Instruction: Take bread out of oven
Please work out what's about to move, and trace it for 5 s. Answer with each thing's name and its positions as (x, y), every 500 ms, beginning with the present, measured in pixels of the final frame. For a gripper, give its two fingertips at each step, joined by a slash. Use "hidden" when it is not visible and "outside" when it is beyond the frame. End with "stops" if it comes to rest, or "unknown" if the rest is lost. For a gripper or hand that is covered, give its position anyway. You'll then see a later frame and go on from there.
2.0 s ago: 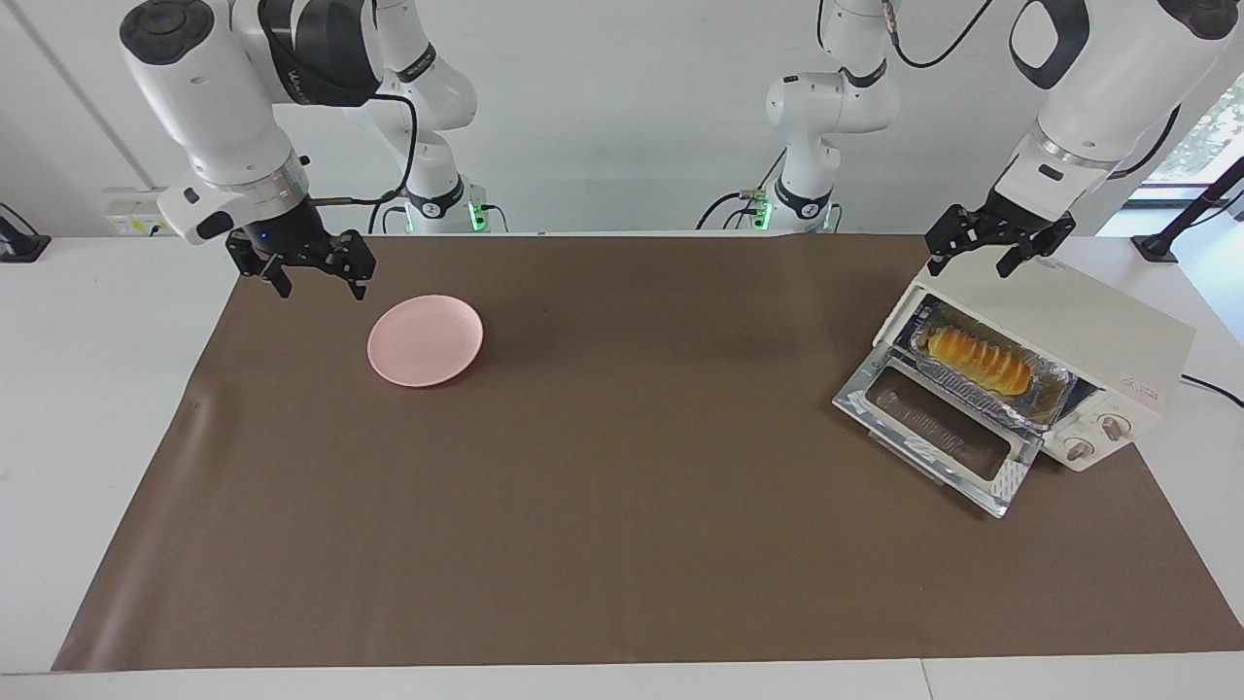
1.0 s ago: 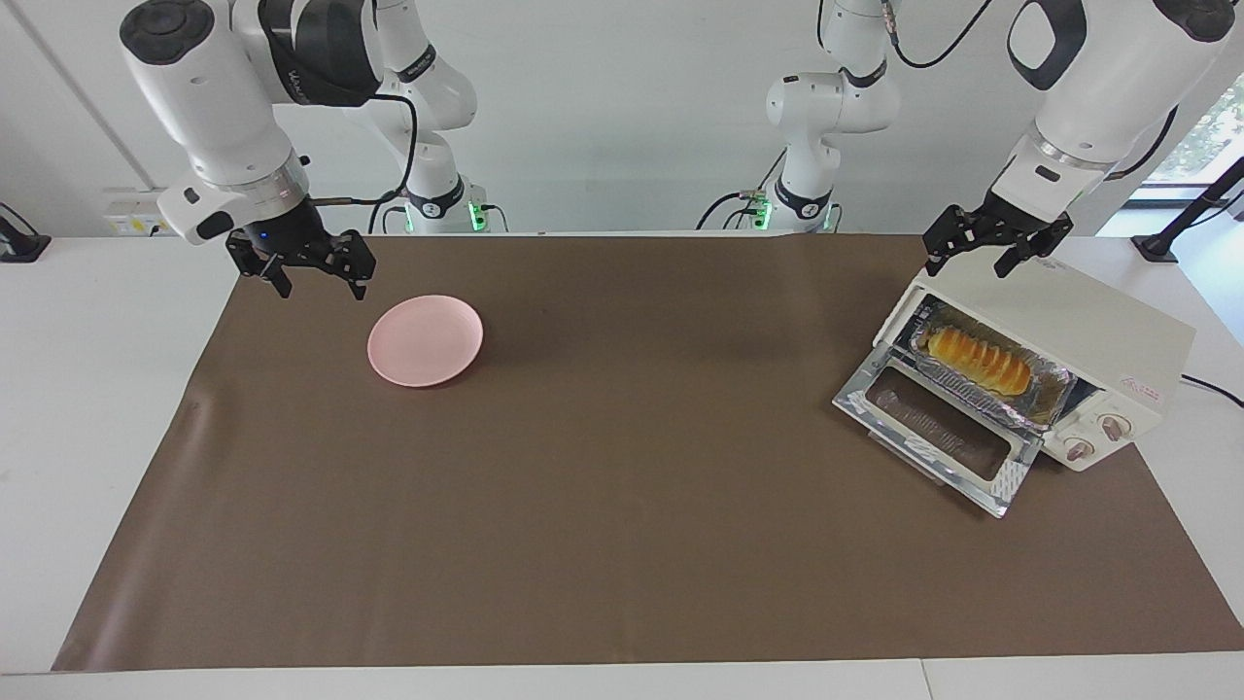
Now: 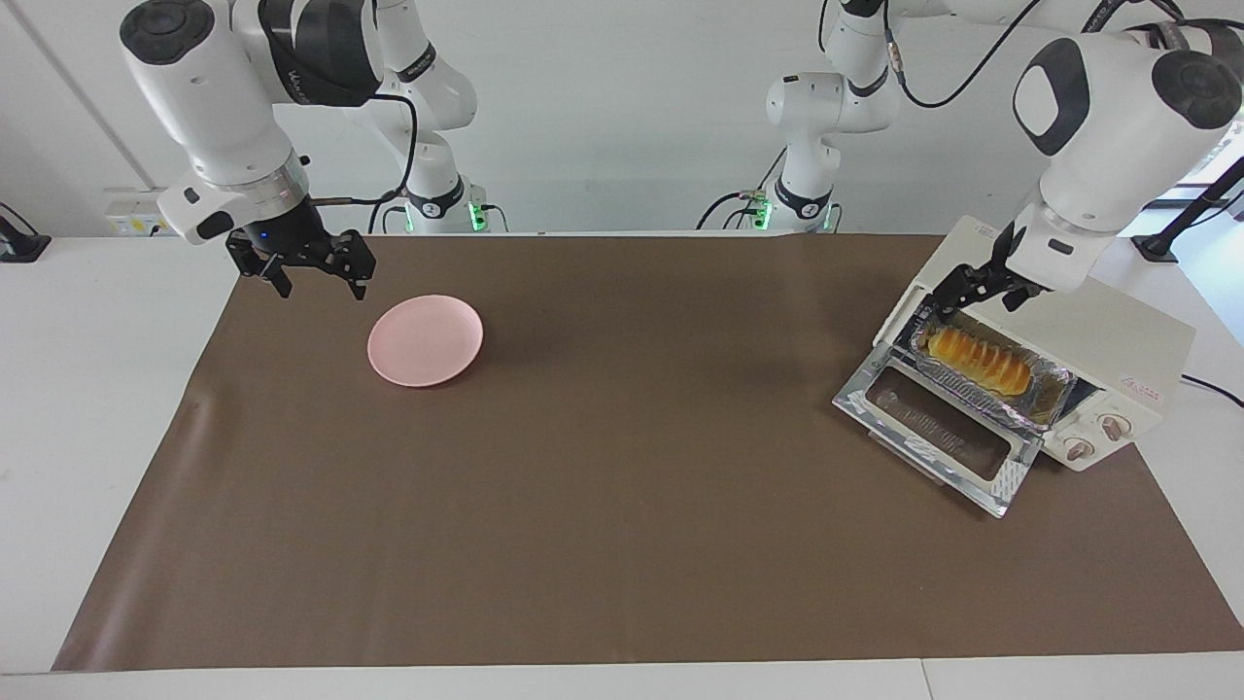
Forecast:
foil tray: (984, 366) (984, 366) (984, 366) (984, 366) (984, 366) (984, 366) (985, 367) (993, 379) (957, 397) (859, 401) (806, 402)
golden ridged bread loaf: (978, 360) (978, 360) (978, 360) (978, 360) (978, 360) (978, 360) (980, 362) (982, 375) (943, 393) (849, 399) (795, 400)
robot's left gripper: (947, 316)/(1009, 305) (938, 392)/(990, 361) (940, 419)/(981, 380) (932, 411)/(974, 375) (925, 407)/(967, 373) (929, 405)/(963, 376) (941, 399)/(961, 382) (948, 393)/(949, 393) (917, 410)/(918, 409) (807, 409)/(808, 409) (739, 398)/(740, 398)

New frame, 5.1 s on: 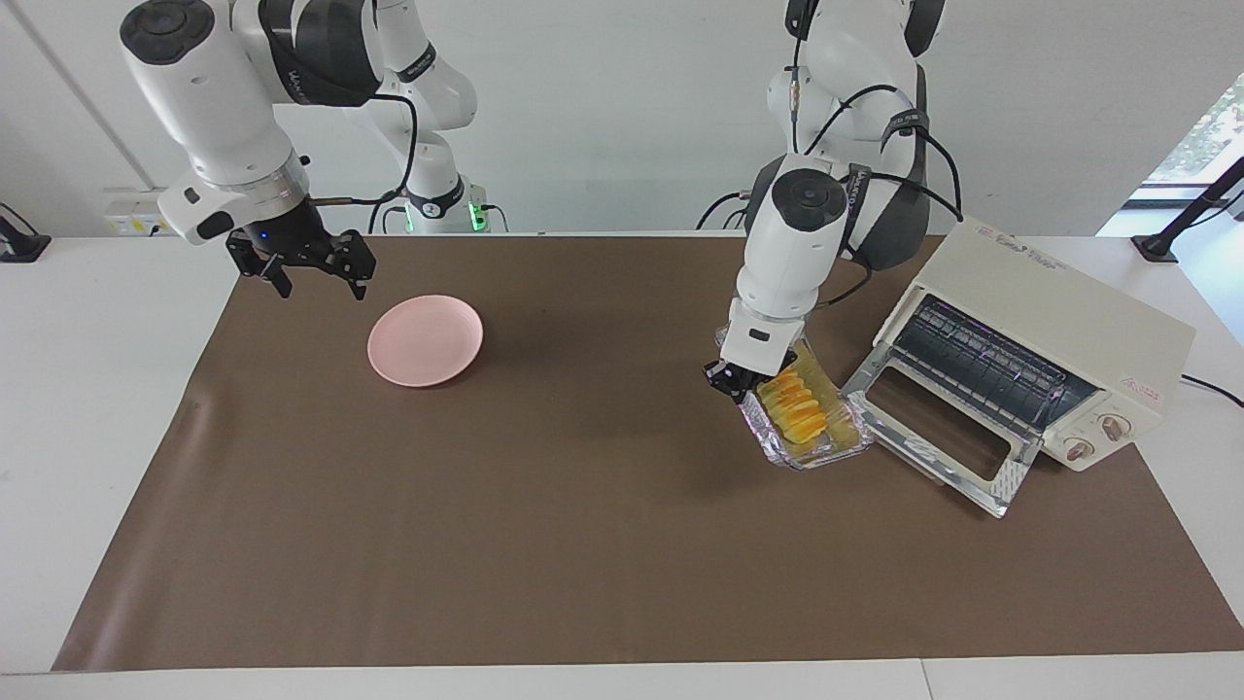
foil tray: (799, 402) (739, 390) (687, 378) (657, 383) (632, 390) stops
golden ridged bread loaf: (787, 401) (730, 392) (685, 382) (658, 386) (634, 392) stops
robot's left gripper: (737, 400)/(738, 400) (678, 387)/(679, 387) (638, 372)/(639, 372) (610, 387)/(611, 387) (588, 386)/(589, 386) (567, 390)/(604, 388) (593, 406)/(652, 398) (759, 369)/(826, 367) (862, 315)/(927, 307) (926, 301)/(988, 291) (935, 280)/(998, 274)
robot's right gripper: (289, 292)/(358, 295) (290, 291)/(359, 294) (292, 290)/(360, 292) (293, 290)/(361, 292) (298, 290)/(365, 292) (297, 290)/(366, 290) (305, 294)/(373, 292) (379, 325)/(446, 315) (480, 358)/(541, 348) (532, 378)/(588, 373) (549, 390)/(602, 388)

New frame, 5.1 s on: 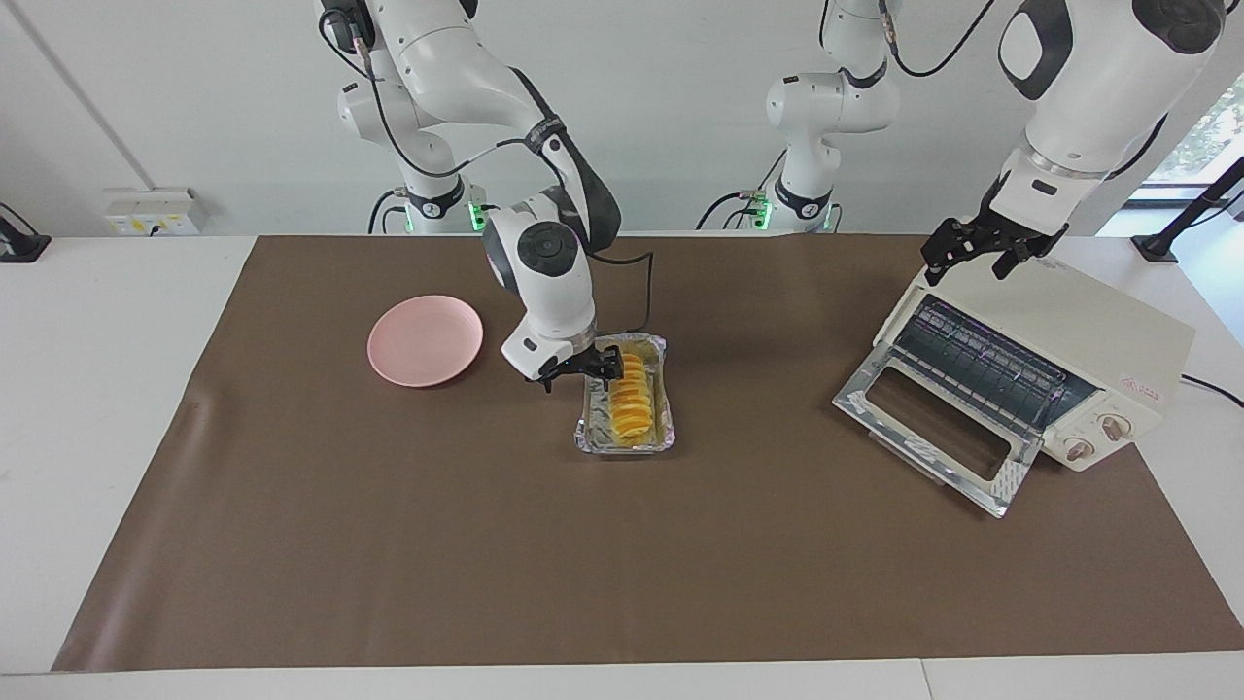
foil tray: (624, 395) (624, 395) (622, 396) (553, 419) (431, 443) (402, 443) (396, 439) (396, 439) (396, 439) (400, 438) (407, 435)
golden ridged bread loaf: (630, 397) (630, 398) (628, 399) (562, 425) (449, 445) (417, 443) (412, 439) (412, 439) (412, 439) (416, 436) (420, 410)
robot's right gripper: (550, 389)/(603, 388) (560, 384)/(601, 385) (585, 384)/(586, 384) (517, 405)/(519, 405) (392, 427)/(394, 427) (374, 424)/(375, 424) (358, 423)/(377, 422) (355, 418)/(409, 415) (386, 429)/(439, 425) (404, 431)/(428, 429) (410, 407)/(416, 406)

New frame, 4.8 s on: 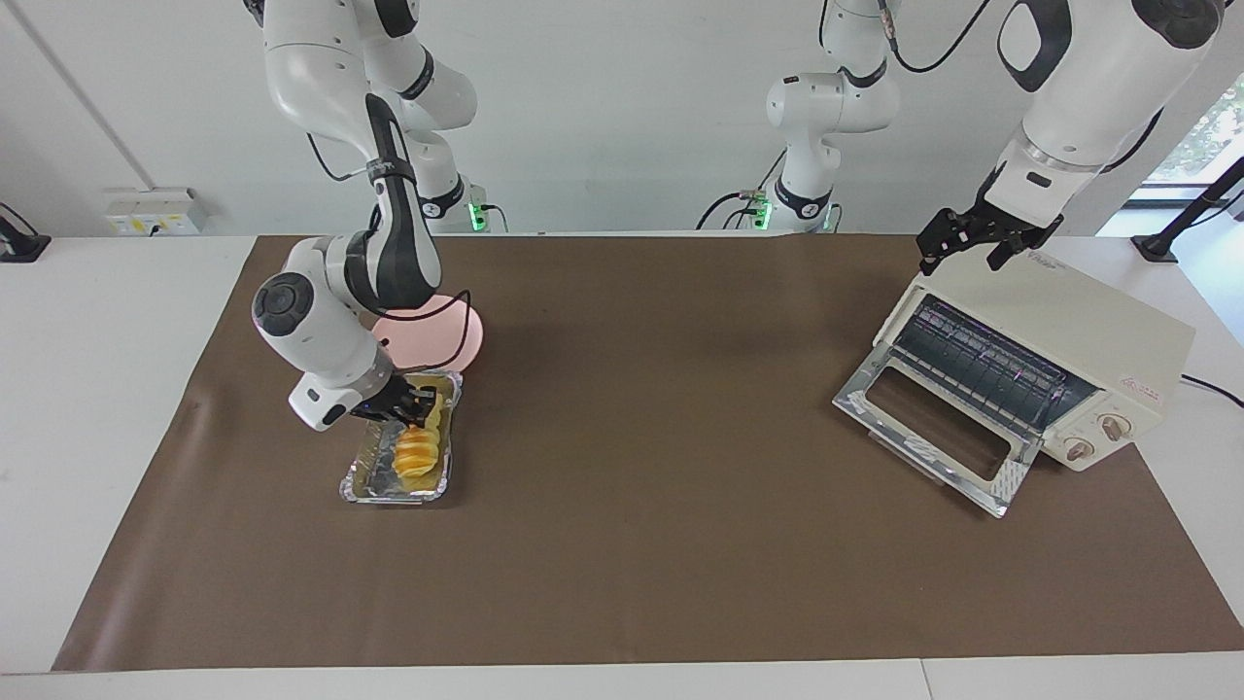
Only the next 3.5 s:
golden ridged bread loaf: (420, 432) (419, 362) (419, 303) (422, 295) (424, 319) stops
robot's right gripper: (413, 423)/(419, 423) (403, 332)/(408, 332) (416, 289)/(420, 288) (419, 286)/(423, 286) (421, 313)/(425, 313) (401, 319)/(438, 318) (366, 310)/(422, 306) (308, 259)/(376, 256)

